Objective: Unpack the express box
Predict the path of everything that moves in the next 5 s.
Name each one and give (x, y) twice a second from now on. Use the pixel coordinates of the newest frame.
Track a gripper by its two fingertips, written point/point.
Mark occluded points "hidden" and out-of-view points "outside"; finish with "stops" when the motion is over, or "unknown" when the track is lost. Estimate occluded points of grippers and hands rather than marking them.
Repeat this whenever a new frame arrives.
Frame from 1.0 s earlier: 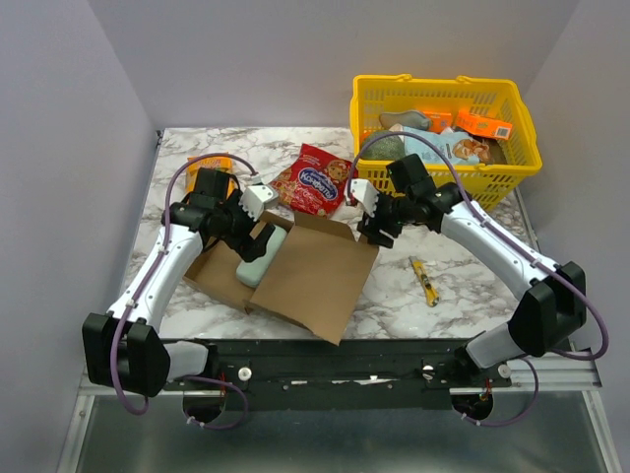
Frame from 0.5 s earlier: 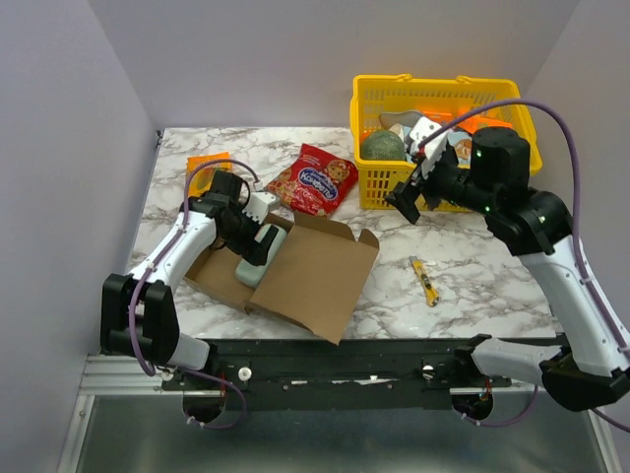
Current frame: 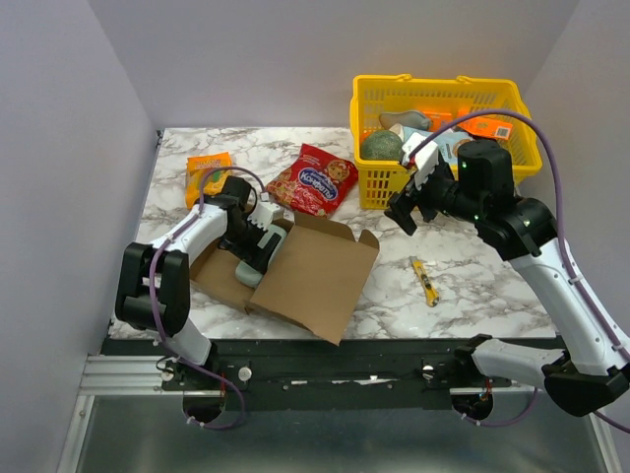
brown cardboard box: (285, 273) (286, 271) (288, 273) (294, 282) (314, 298) (314, 291) stops
pale green case: (261, 255) (263, 251) (269, 238) (307, 298) (329, 335) (329, 335) (330, 337) (391, 305) (421, 299) (427, 299) (427, 299)
robot's left gripper: (243, 255)/(265, 270) (250, 252)/(267, 266) (249, 219)/(265, 234) (304, 223)/(307, 234) (308, 244)/(305, 273) (336, 288)/(316, 316) (341, 326)/(318, 349) (377, 302)/(361, 321) (426, 292)/(412, 311) (441, 292)/(419, 315) (373, 250)/(362, 281)
robot's right gripper: (385, 210)/(409, 178) (378, 209)/(401, 178) (378, 207)/(401, 176) (388, 181)/(419, 155) (395, 186)/(427, 161) (393, 194)/(424, 168) (393, 196)/(422, 170) (404, 186)/(437, 161) (423, 156)/(462, 134) (420, 157)/(459, 136) (418, 159)/(456, 138)

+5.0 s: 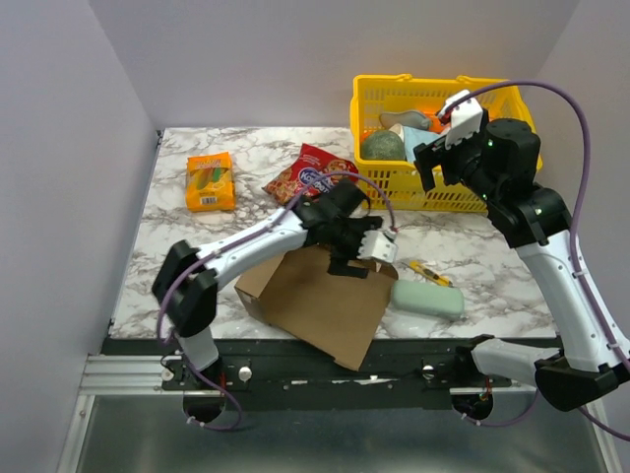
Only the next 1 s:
brown cardboard box: (314, 291) (296, 277) (292, 273)
robot's left gripper: (365, 245)/(356, 277) (284, 215)/(299, 238) (297, 193)/(309, 222)
robot's right gripper: (418, 160)/(456, 138) (402, 165)/(435, 142) (406, 159)/(443, 144)

